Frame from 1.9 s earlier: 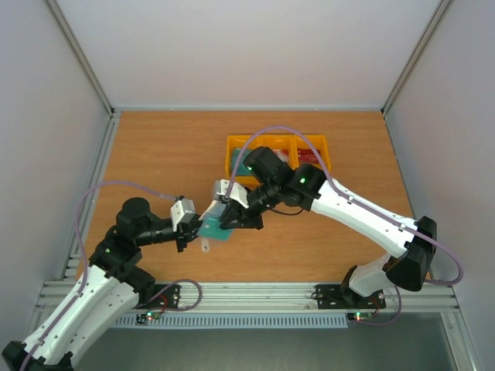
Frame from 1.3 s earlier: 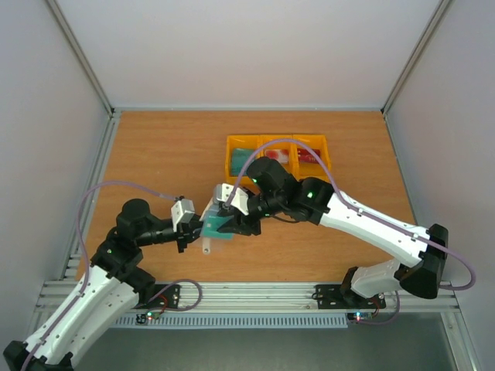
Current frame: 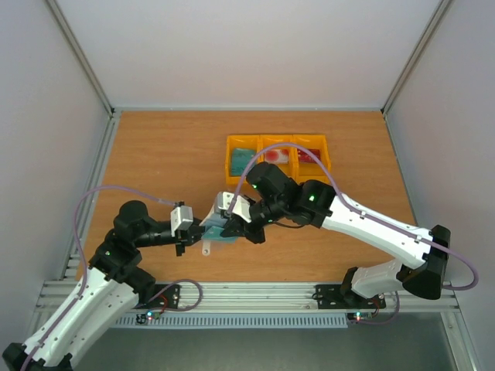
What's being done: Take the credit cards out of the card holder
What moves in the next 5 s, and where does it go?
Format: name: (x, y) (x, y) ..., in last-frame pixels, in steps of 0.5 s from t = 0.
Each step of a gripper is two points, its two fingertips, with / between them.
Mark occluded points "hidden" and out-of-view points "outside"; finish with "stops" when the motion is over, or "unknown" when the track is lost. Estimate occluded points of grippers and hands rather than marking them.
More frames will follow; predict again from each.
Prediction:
translucent card holder: (217, 224) (220, 227) (221, 225) (222, 224) (222, 224) (221, 223) (220, 222) (220, 222) (224, 219) (224, 212) (222, 206)
teal credit card: (220, 233) (224, 231) (224, 227) (228, 224) (226, 231) (220, 236) (219, 236) (222, 231) (230, 215) (234, 197) (237, 179)
robot's right gripper: (222, 236)/(222, 235) (228, 231)/(227, 229) (231, 229)/(231, 224) (237, 224)/(236, 220) (237, 229)/(235, 222) (233, 229)/(233, 227) (227, 234)/(226, 230) (229, 231)/(228, 231) (240, 216)/(240, 216) (246, 197)/(246, 197) (246, 184)/(246, 184)

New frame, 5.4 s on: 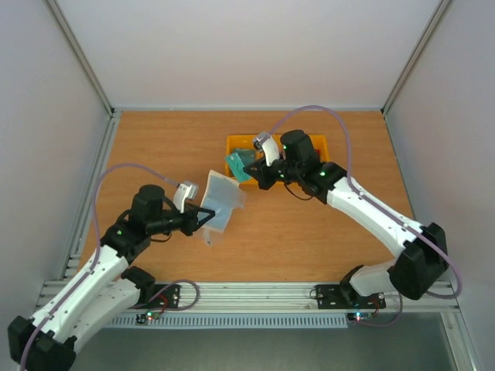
translucent card holder: (220, 202) (219, 187) (207, 189) (195, 192) (199, 205) (206, 220) (213, 235) (206, 205) (193, 219) (188, 224) (188, 224)
teal credit card: (239, 165) (240, 149) (241, 154) (243, 160) stops
robot's left gripper: (213, 212)/(214, 213) (208, 188)/(209, 189) (187, 201)/(188, 201) (186, 200)/(188, 200) (187, 201)/(188, 201) (190, 201)/(191, 201) (199, 225)/(199, 227) (198, 211)/(199, 212) (183, 229)/(192, 215) (141, 225)/(161, 202) (120, 183)/(150, 176)
robot's right gripper: (245, 169)/(245, 169) (246, 136)/(246, 135) (247, 146)/(247, 146) (245, 156)/(245, 156) (244, 157)/(244, 153) (236, 146)/(236, 134) (238, 153)/(238, 132) (234, 194)/(234, 174) (249, 198)/(253, 178) (289, 167)/(315, 145) (346, 194)/(376, 193)

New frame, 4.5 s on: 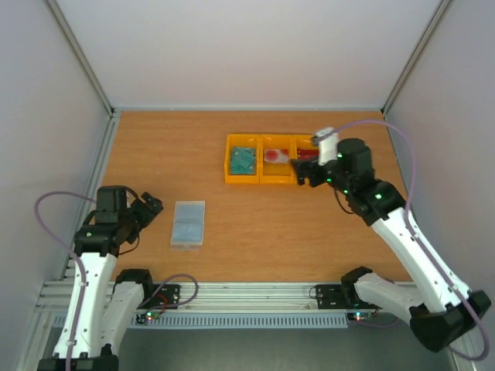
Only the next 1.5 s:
robot's left gripper: (140, 224)/(160, 201) (121, 183)/(151, 177) (125, 196)/(152, 187) (139, 175)/(166, 171)
robot's right gripper: (291, 166)/(318, 145) (346, 195)/(376, 194) (330, 181)/(357, 178) (326, 169)/(353, 164)

